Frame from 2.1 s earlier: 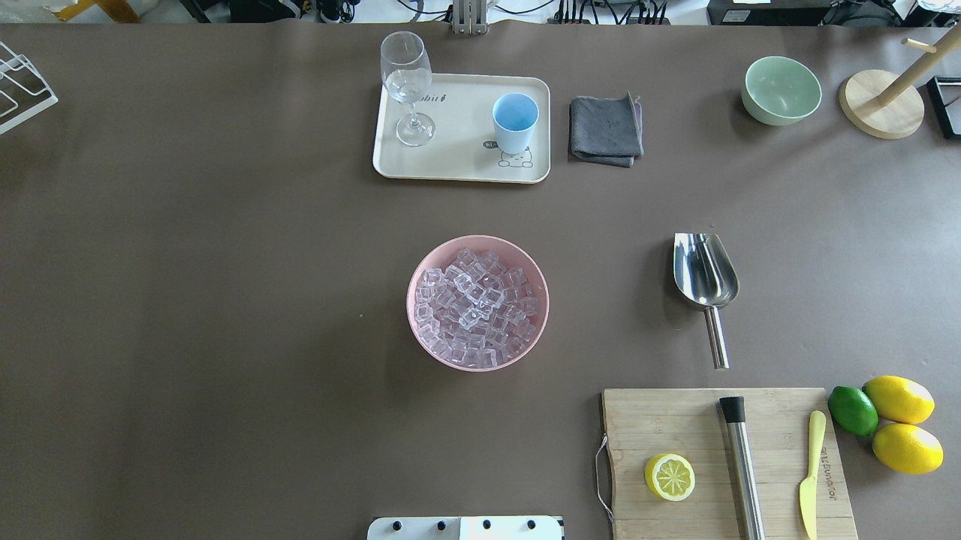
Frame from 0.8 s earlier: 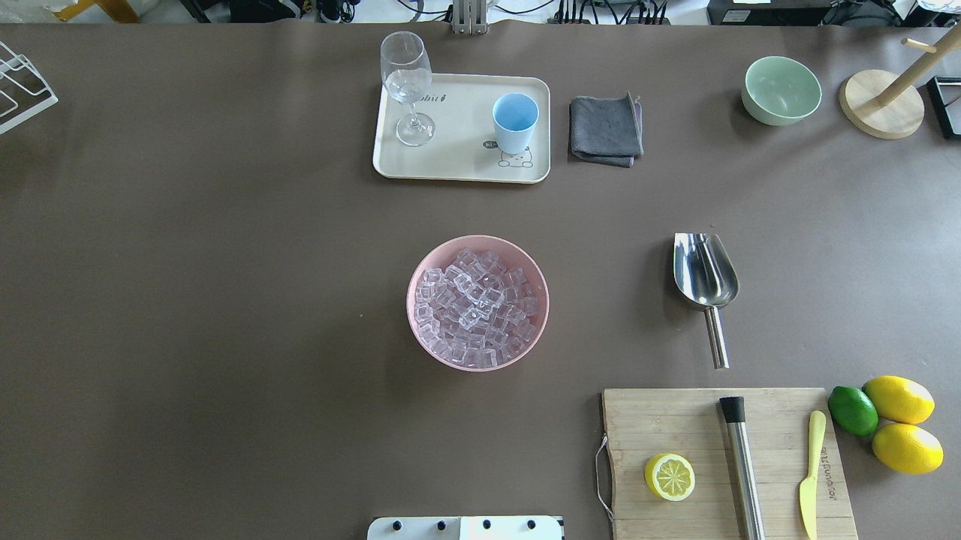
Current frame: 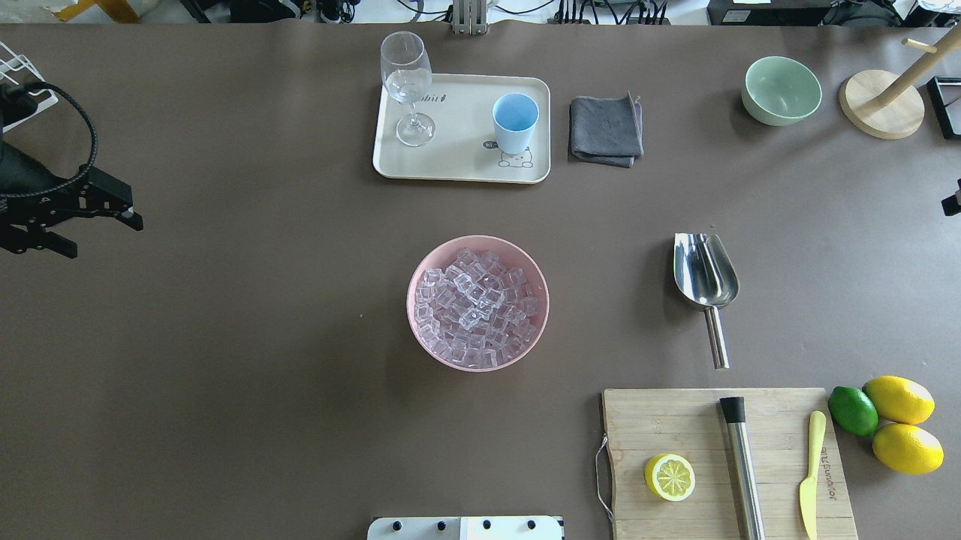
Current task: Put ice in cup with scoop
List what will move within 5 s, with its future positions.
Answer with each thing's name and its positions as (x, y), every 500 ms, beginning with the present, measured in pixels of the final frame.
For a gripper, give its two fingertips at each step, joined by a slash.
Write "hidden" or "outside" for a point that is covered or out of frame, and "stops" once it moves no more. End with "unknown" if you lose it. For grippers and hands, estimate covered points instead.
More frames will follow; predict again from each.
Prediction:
metal scoop: (709, 285) (709, 285) (709, 285) (709, 285) (708, 285) (707, 285) (705, 285) (709, 276) (731, 227) (748, 179) (729, 193)
robot's left gripper: (84, 248)/(145, 225) (147, 264)/(209, 248) (221, 290)/(283, 286) (261, 305)/(317, 321) (286, 297)/(326, 337) (304, 282)/(328, 336) (310, 284)/(331, 339) (319, 287)/(338, 342) (330, 294)/(348, 350) (363, 320)/(380, 377) (374, 324)/(391, 382)
robot's right gripper: (943, 212)/outside (814, 259)/(877, 265) (725, 322)/(788, 324) (700, 347)/(759, 347) (688, 352)/(741, 351) (689, 354)/(731, 354) (705, 359)/(718, 359) (709, 355)/(722, 354) (737, 307)/(751, 306) (771, 264)/(785, 260) (782, 268)/(794, 260)

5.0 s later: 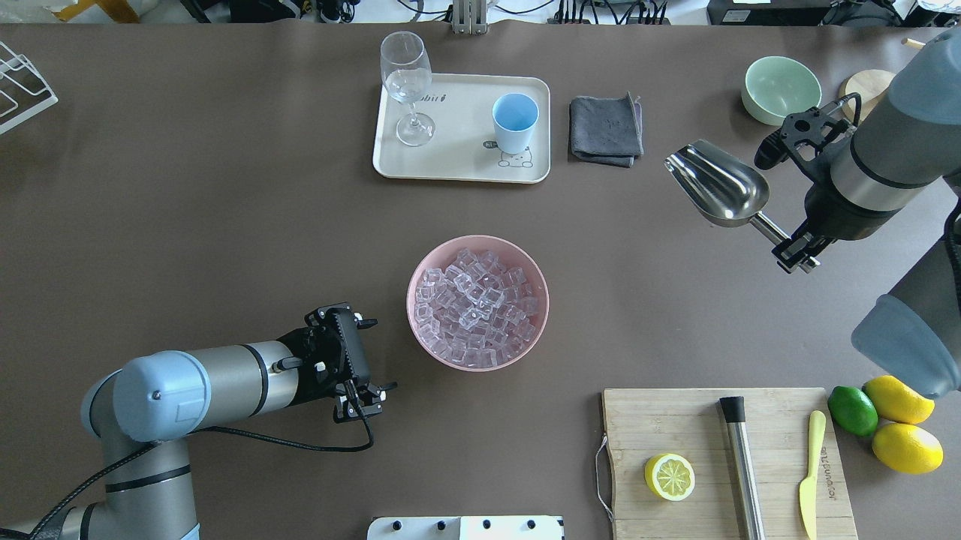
metal scoop: (728, 193) (730, 199) (682, 229) (616, 286) (579, 302) (550, 307) (524, 312) (515, 313) (506, 314) (499, 315) (493, 316)
small heap of clear ice cubes: (475, 307) (475, 307) (475, 307) (475, 307) (475, 307) (475, 307) (475, 307) hidden hidden hidden (451, 306)
robot's left gripper: (374, 325)/(391, 382) (373, 319)/(388, 376) (367, 300)/(376, 357) (371, 297)/(380, 355) (368, 298)/(377, 356) (372, 298)/(382, 355) (377, 301)/(387, 357) (391, 300)/(402, 355) (394, 303)/(404, 358) stops
robot's right gripper: (783, 268)/(795, 260) (810, 262)/(819, 251) (774, 277)/(782, 263) (716, 320)/(722, 304) (675, 347)/(682, 330) (654, 358)/(661, 340) (636, 347)/(643, 330) (618, 341)/(625, 325) (613, 348)/(619, 332) (605, 346)/(610, 331) (615, 345)/(619, 330)

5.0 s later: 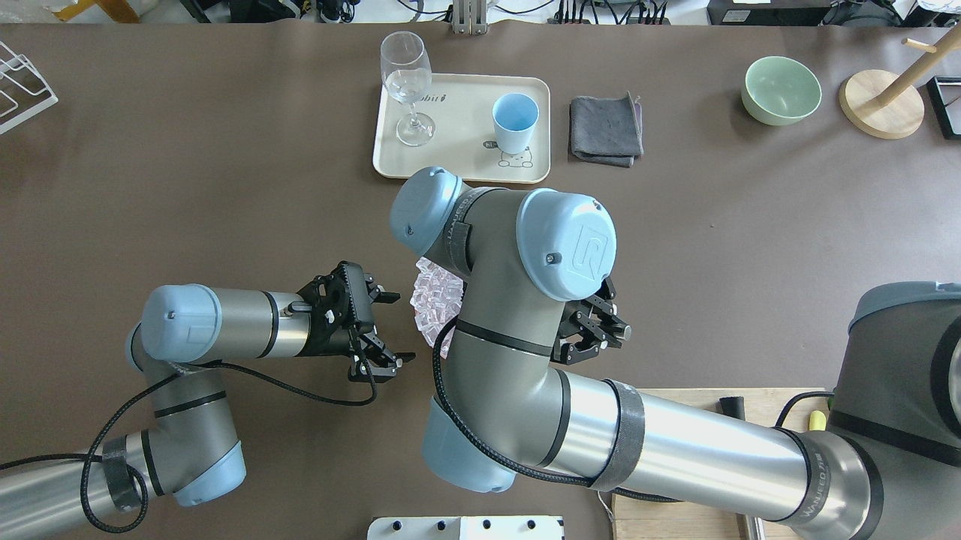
metal scoop: (493, 316) (493, 317) (495, 319) (496, 321) (497, 322) (499, 324) (501, 327) (502, 332) (503, 338) (506, 325) (503, 309)
pink bowl of ice: (480, 307) (482, 311) (483, 315) (482, 316) (479, 316) (480, 317) (481, 320) (481, 325) (478, 332) (475, 324) (473, 323)
small heap of clear ice cubes: (451, 306) (452, 309) (455, 312) (455, 313) (455, 315) (457, 318) (460, 322) (462, 330) (467, 338) (473, 327) (471, 312)
clear ice cube: (425, 266) (423, 253) (425, 229) stops
clear ice cube: (420, 297) (418, 299) (420, 297) (418, 290) (415, 282) (408, 285) (408, 275) (413, 264) stops
clear ice cube: hidden hidden (437, 343) (434, 345) (430, 346) (430, 353) (433, 363) (434, 380) (451, 425) (455, 435) (455, 435)
robot's right gripper: (615, 345)/(619, 330) (617, 342)/(620, 328) (621, 343)/(623, 329) (613, 341)/(615, 327) (606, 339)/(608, 324) (602, 337)/(602, 323) (599, 337)/(598, 324) (596, 340)/(595, 326) (594, 342)/(592, 328) (599, 326)/(597, 313) (595, 309)/(592, 296)

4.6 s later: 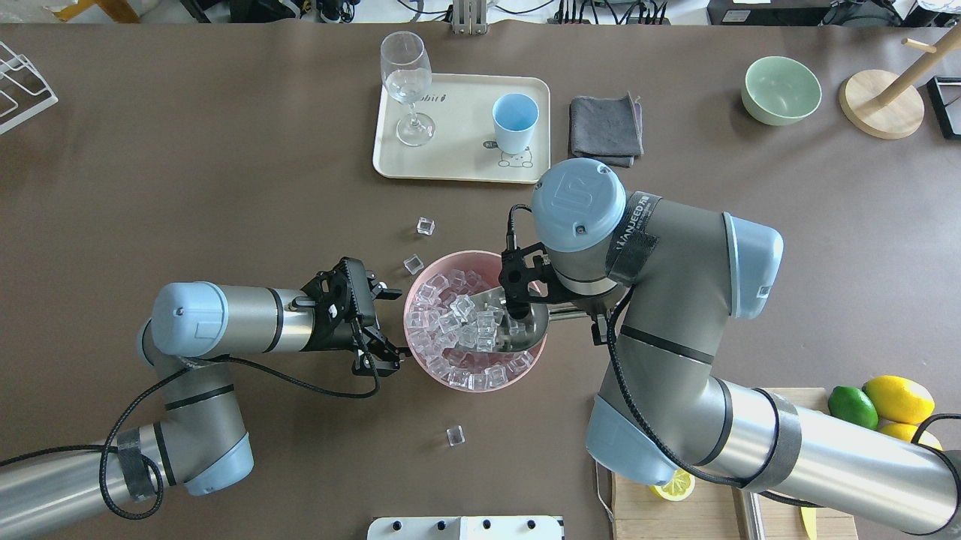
metal scoop: (508, 321) (502, 305) (499, 290) (499, 272) (507, 236) (535, 173) (577, 109) (600, 72) (586, 69) (573, 74) (566, 100)
small heap of clear ice cubes: (475, 322) (470, 308) (465, 294) (467, 274) (480, 234) (513, 166) (558, 97) (584, 58) (573, 57) (562, 62) (552, 88)
clear ice cube: (447, 327) (439, 321) (433, 308) (430, 286) (392, 297) (359, 315) stops
robot's left gripper: (400, 297)/(414, 349) (399, 300)/(412, 352) (395, 303)/(406, 355) (393, 304)/(403, 355) (387, 299)/(397, 350) (362, 290)/(372, 340) (326, 283)/(336, 332) (282, 267)/(292, 314) (213, 268)/(218, 317) (139, 257)/(137, 305) (57, 242)/(50, 290)
robot's right gripper: (601, 321)/(599, 308) (593, 307)/(591, 294) (588, 298)/(586, 285) (589, 289)/(587, 276) (600, 270)/(600, 256) (617, 234)/(621, 221) (638, 199)/(649, 190) (641, 168)/(654, 161) (622, 155)/(636, 149) (604, 146)/(617, 141) (592, 171)/(605, 166)

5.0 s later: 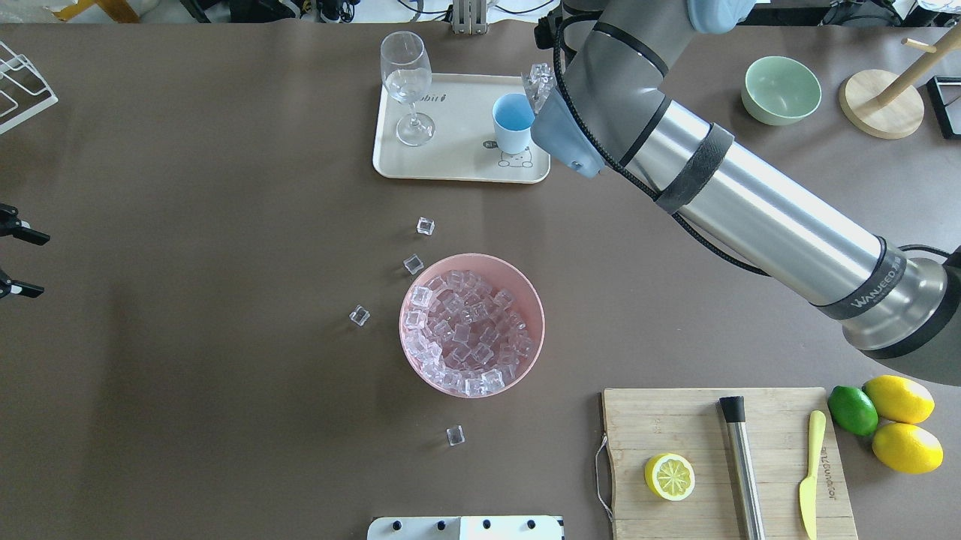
metal scoop: (566, 102) hidden hidden hidden hidden hidden hidden (580, 162) (627, 179) (684, 206) (706, 237)
small heap of clear ice cubes: (551, 90) hidden hidden hidden hidden hidden hidden (510, 117) stops
robot's left gripper: (54, 242)/(47, 290) (5, 246)/(1, 293) outside outside outside outside outside outside outside outside outside
robot's right gripper: (591, 173)/(604, 168) (587, 200)/(601, 195) (588, 202)/(601, 196) (588, 202)/(602, 196) (590, 202)/(604, 195) (590, 201)/(604, 195) (591, 202)/(604, 195) (604, 209)/(618, 203) (683, 259)/(697, 253) (713, 285)/(727, 282) (716, 320)/(730, 319)

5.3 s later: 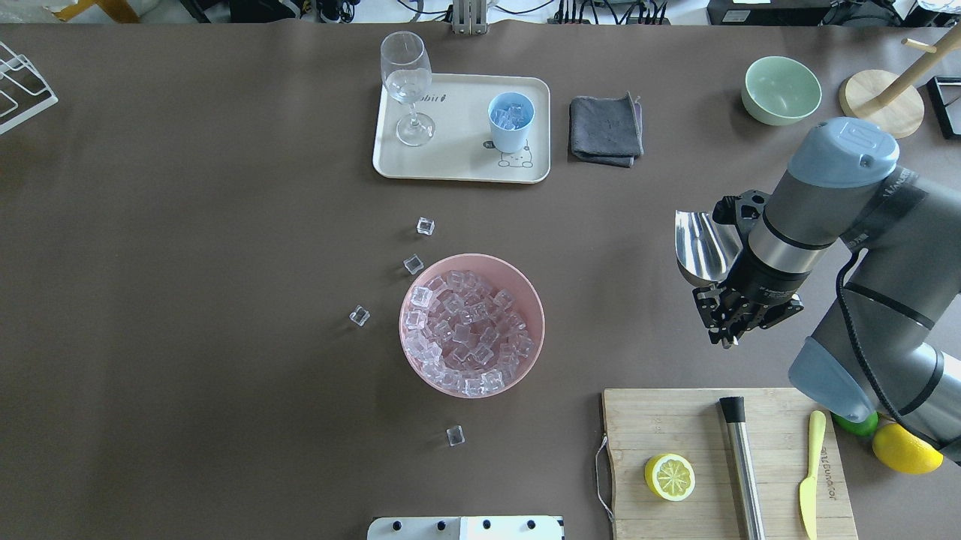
metal scoop: (709, 260) (702, 272) (696, 282) stops
robot's right gripper: (712, 340)/(726, 340) (702, 355)/(715, 355) (699, 361)/(713, 361) (698, 364)/(712, 364) (696, 364)/(710, 364) (675, 360)/(725, 358) (678, 343)/(737, 343) (727, 299)/(789, 301) (893, 267)/(958, 262) outside outside

